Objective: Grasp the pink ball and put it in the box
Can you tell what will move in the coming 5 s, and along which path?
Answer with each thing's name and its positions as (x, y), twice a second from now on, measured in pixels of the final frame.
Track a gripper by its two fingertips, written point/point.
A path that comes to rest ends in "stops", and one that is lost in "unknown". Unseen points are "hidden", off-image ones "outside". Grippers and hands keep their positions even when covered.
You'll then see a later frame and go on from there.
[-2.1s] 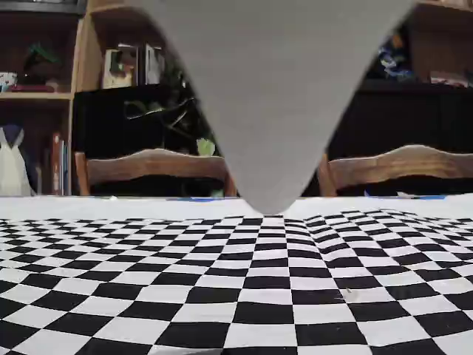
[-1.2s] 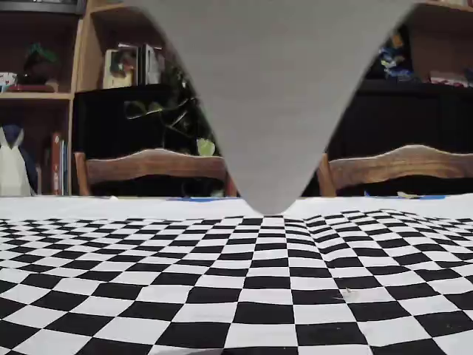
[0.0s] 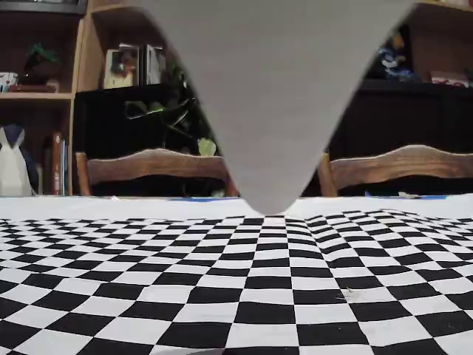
pink ball: hidden hidden hidden hidden hidden hidden hidden hidden (25, 214) (61, 214) (115, 214)
robot gripper: (265, 212)/(272, 213) (265, 212)/(272, 213) (265, 212)/(272, 213) (225, 106)/(281, 114) (185, 0)/(290, 14) outside outside outside outside outside outside

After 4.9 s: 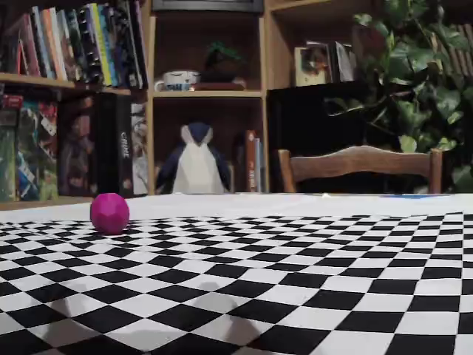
pink ball: (109, 214) (139, 213) (169, 213) (198, 212) (204, 212) (210, 211) (216, 211) (216, 211) (215, 211) stops
robot gripper: outside outside outside (124, 23)/(287, 18) (136, 50)/(284, 48) (147, 77)/(281, 79) (158, 104)/(278, 109) (164, 125)/(277, 131) (170, 145)/(275, 152) (176, 162)/(274, 169) (178, 163)/(273, 169)

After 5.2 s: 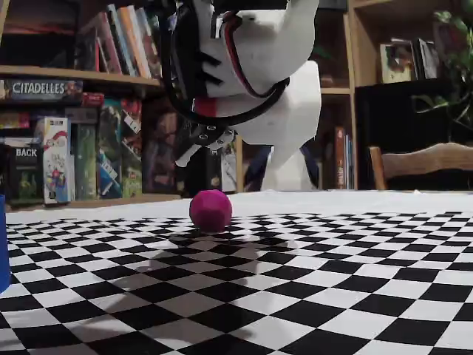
pink ball: (211, 211) (217, 211) (224, 210) (231, 210) (227, 210) (227, 210) (229, 210) (231, 210) (232, 210) stops
robot gripper: (180, 164)/(273, 169) (181, 171)/(273, 176) (183, 178)/(273, 182) (184, 185)/(273, 189) (185, 191)/(271, 195) (186, 194)/(270, 198) (187, 195)/(270, 200) (188, 197)/(270, 201) (189, 199)/(270, 204) (189, 202)/(270, 207) (190, 204)/(270, 209)

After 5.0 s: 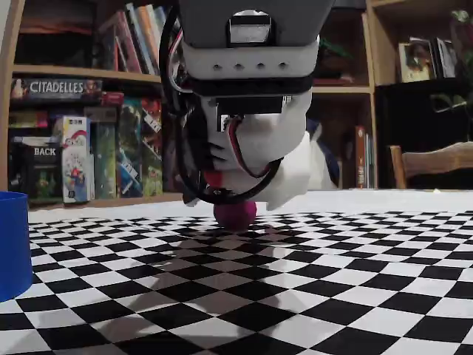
pink ball: (235, 210) (235, 210) (235, 210) (241, 210) (248, 209) (248, 205) (248, 180) (248, 156) (248, 134) (247, 109) (247, 81)
robot gripper: (190, 204)/(270, 209) (190, 206)/(270, 211) (198, 208)/(270, 211) (211, 210)/(270, 212) (225, 212)/(270, 213) (224, 208)/(271, 209) (223, 185)/(271, 186) (223, 161)/(271, 164) (222, 141)/(272, 143) (221, 117)/(272, 119) (219, 90)/(272, 92)

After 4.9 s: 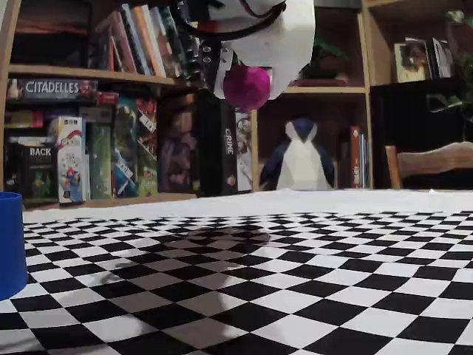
pink ball: (247, 87) (246, 55) (246, 22) (246, 8) (245, 0) (245, 0) (245, 0) (245, 1) (245, 8) (245, 14) (245, 20)
robot gripper: (220, 96)/(272, 98) (218, 65)/(273, 67) (217, 35)/(273, 36) (215, 13)/(274, 14) (214, 1)/(275, 2) (213, 5)/(276, 6) (212, 9)/(277, 10) (211, 16)/(278, 17) (209, 25)/(280, 26) (208, 33)/(281, 35) (206, 40)/(283, 42)

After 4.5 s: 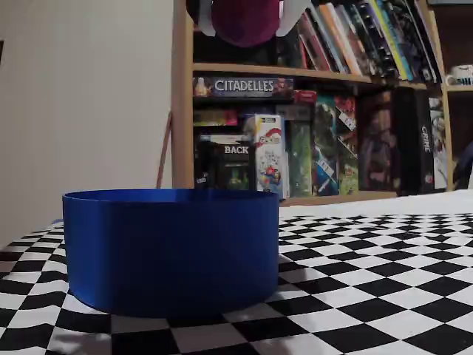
pink ball: (245, 14) (245, 20) (245, 25) (245, 41) (245, 60) (245, 80) (245, 89) (245, 95) (246, 107) (246, 120) (246, 121)
robot gripper: (208, 33)/(281, 35) (206, 40)/(283, 42) (204, 47)/(284, 50) (201, 64)/(286, 66) (200, 84)/(287, 85) (200, 104)/(288, 106) (201, 112)/(287, 114) (203, 116)/(286, 118) (204, 127)/(286, 129) (205, 140)/(287, 142) (205, 141)/(287, 143)

